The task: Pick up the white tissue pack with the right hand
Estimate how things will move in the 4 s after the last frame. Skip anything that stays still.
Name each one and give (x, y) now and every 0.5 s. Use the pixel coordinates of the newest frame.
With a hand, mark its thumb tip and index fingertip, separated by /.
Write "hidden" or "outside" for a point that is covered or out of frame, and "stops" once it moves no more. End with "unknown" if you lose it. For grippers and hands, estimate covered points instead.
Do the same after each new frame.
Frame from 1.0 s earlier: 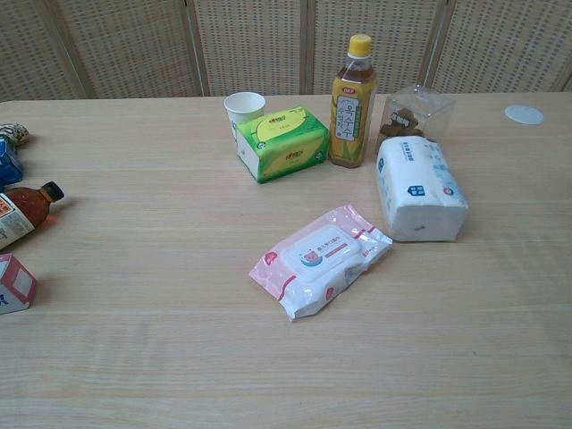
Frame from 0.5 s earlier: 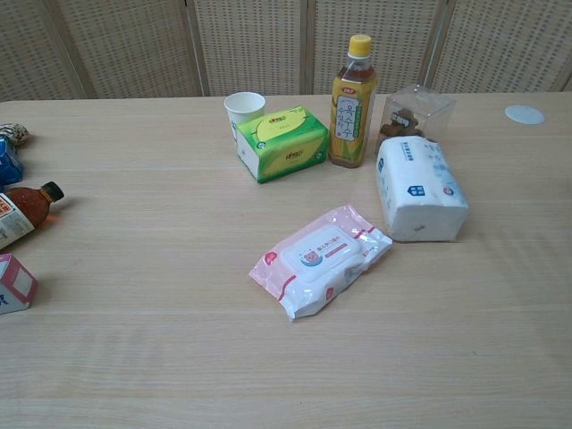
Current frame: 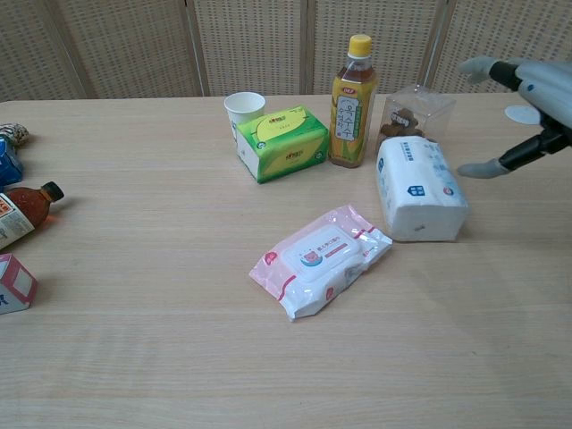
white tissue pack: (420, 189) (420, 189) (422, 187) (463, 180) (468, 180) (468, 180) (468, 180) (473, 161) (492, 58)
five-fingered robot hand: (459, 171)/(459, 68) (387, 177)/(399, 91) (403, 205)/(413, 124) (471, 201)/(476, 128) (502, 185)/(502, 102) (469, 190)/(462, 114) (468, 211)/(447, 140) (464, 190)/(454, 121) (477, 86)/(492, 23)

